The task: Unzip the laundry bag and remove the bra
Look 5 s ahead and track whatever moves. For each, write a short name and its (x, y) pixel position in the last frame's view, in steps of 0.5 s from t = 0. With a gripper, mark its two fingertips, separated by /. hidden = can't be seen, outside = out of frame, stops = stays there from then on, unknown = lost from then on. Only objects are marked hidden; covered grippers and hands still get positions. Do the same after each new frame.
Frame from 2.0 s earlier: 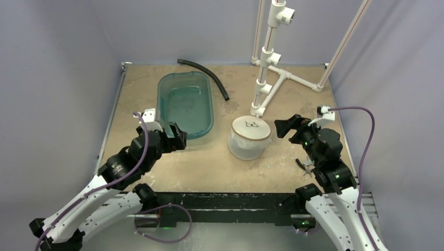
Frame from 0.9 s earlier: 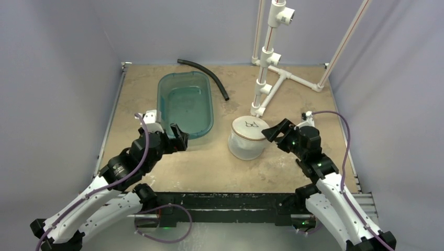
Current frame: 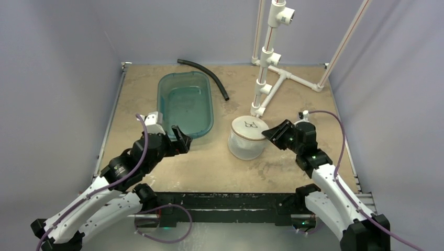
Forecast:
white cylindrical mesh laundry bag: (249, 137) (258, 139) (250, 151) (242, 163) (240, 166) (237, 170) (234, 164) (211, 136) (221, 135) stops
robot's left gripper: (172, 140)/(192, 138) (181, 139)/(198, 138) (202, 144)/(218, 147) (215, 137)/(226, 150) (230, 144)/(235, 157) (235, 158)/(236, 164) (233, 155)/(233, 156) (206, 129)/(207, 129) (214, 126)/(214, 126) (217, 125)/(217, 125) (219, 126)/(219, 126)
robot's right gripper: (263, 132)/(266, 135) (265, 131)/(265, 131) (255, 145)/(255, 145) (249, 156)/(249, 156) (246, 159)/(246, 159) (245, 157)/(245, 157) (246, 156)/(250, 144) (258, 148)/(263, 139) (250, 139)/(253, 139) (245, 134)/(248, 138) (240, 137)/(241, 140)

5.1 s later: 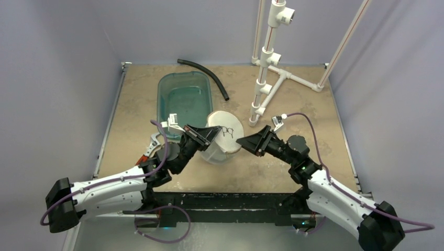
white cylindrical mesh laundry bag: (222, 137) (225, 137) (234, 152) (231, 156) (231, 154) (231, 154) (228, 152) (219, 147) (212, 144) stops
robot's left gripper: (220, 127)/(220, 126) (215, 132)/(218, 129) (195, 149)/(207, 142) (202, 160)/(214, 153) (212, 165)/(221, 159) (219, 160)/(223, 156) (221, 156)/(221, 156) (215, 144)/(215, 144) (208, 144)/(208, 143) stops
robot's right gripper: (237, 140)/(238, 143) (237, 143)/(237, 143) (242, 155)/(242, 155) (242, 158)/(242, 158) (241, 154)/(241, 154) (241, 154)/(241, 154) (241, 152)/(244, 154) (246, 138)/(254, 135) (231, 154)/(243, 149) (221, 164)/(229, 161) (216, 165)/(224, 162)

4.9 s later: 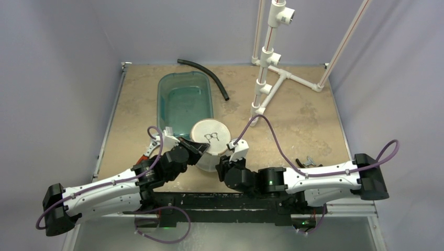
white cylindrical mesh laundry bag: (210, 145) (210, 145) (211, 145) (211, 146) (211, 146) (214, 147) (218, 150) (219, 151) (218, 152) (221, 149) (221, 153)
robot's left gripper: (208, 145)/(208, 144) (208, 145)/(208, 144) (208, 146)/(209, 145) (208, 146)/(209, 146) (208, 147)/(209, 146) (211, 150)/(212, 150) (214, 152)/(215, 152) (207, 156)/(218, 149) (214, 161)/(223, 153) (219, 160)/(223, 156) (219, 154)/(219, 153)
robot's right gripper: (216, 165)/(224, 162) (215, 164)/(221, 162) (217, 160)/(222, 159) (218, 159)/(221, 158) (221, 158)/(221, 158) (228, 159)/(228, 159) (236, 161)/(236, 161) (237, 160)/(237, 160) (233, 160)/(233, 160) stops

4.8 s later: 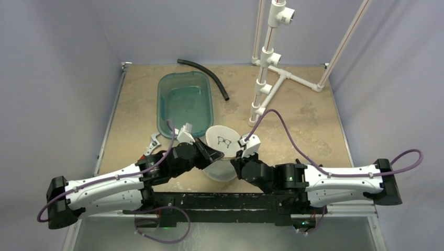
white cylindrical mesh laundry bag: (223, 153) (216, 153) (214, 153) (210, 154) (209, 154) (209, 154) (211, 152) (222, 149) (230, 145) stops
robot's left gripper: (221, 154)/(222, 153) (212, 155)/(213, 154) (209, 157)/(210, 157) (204, 159)/(205, 159) (205, 161)/(205, 160) (206, 161)/(207, 161) (201, 162)/(210, 161) (203, 158)/(212, 153) (211, 165)/(219, 158) (219, 158)/(224, 151) (225, 153)/(226, 151)
robot's right gripper: (232, 159)/(232, 159) (234, 162)/(234, 162) (225, 167)/(241, 158) (225, 142)/(238, 141) (219, 142)/(228, 142) (221, 149)/(225, 149) (225, 144)/(225, 144) (234, 144)/(234, 144) (243, 140)/(243, 140) stops

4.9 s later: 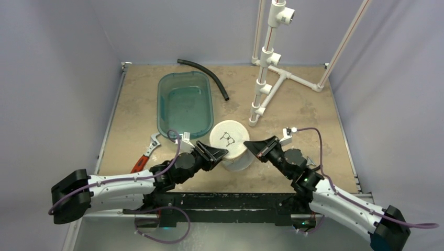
white cylindrical mesh laundry bag: (232, 146) (227, 149) (223, 147) (223, 146) (223, 145) (223, 144) (222, 144) (221, 144) (221, 146) (222, 148) (221, 150)
robot's left gripper: (225, 154)/(227, 150) (221, 152)/(221, 152) (218, 148)/(219, 147) (221, 145)/(221, 144) (220, 144)/(221, 144) (220, 144)/(221, 143) (220, 144)/(221, 143) (220, 145)/(221, 144) (217, 146)/(218, 146) (223, 153)/(223, 153) (219, 157)/(220, 157)
robot's right gripper: (244, 143)/(244, 143) (242, 144)/(248, 144) (234, 153)/(241, 150) (231, 159)/(237, 156) (227, 158)/(232, 155) (227, 158)/(228, 158) (225, 158)/(228, 156) (227, 155)/(227, 155) (234, 155)/(234, 155) (239, 156)/(239, 156) (240, 155)/(240, 155)

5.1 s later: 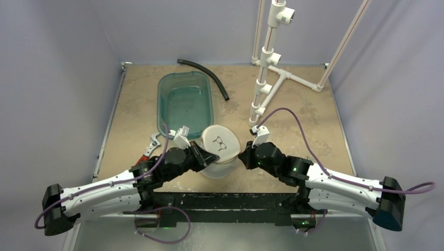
white cylindrical mesh laundry bag: (220, 151) (219, 153) (219, 158) (221, 159) (222, 160) (223, 162) (232, 152) (241, 143) (245, 143) (244, 146) (239, 146)
robot's left gripper: (218, 157)/(219, 157) (216, 161)/(217, 161) (215, 163)/(216, 163) (218, 166)/(219, 166) (217, 166)/(218, 166) (220, 166)/(221, 167) (213, 161)/(223, 163) (221, 164)/(229, 160) (229, 155)/(235, 150) (238, 152)/(241, 150) (231, 148)/(232, 148)
robot's right gripper: (240, 155)/(240, 155) (232, 159)/(242, 153) (233, 143)/(243, 140) (233, 145)/(240, 142) (237, 149)/(245, 145) (236, 159)/(239, 157) (240, 151)/(240, 151) (249, 138)/(249, 138) (252, 143)/(252, 143) (252, 145)/(252, 145) (250, 146)/(257, 144)

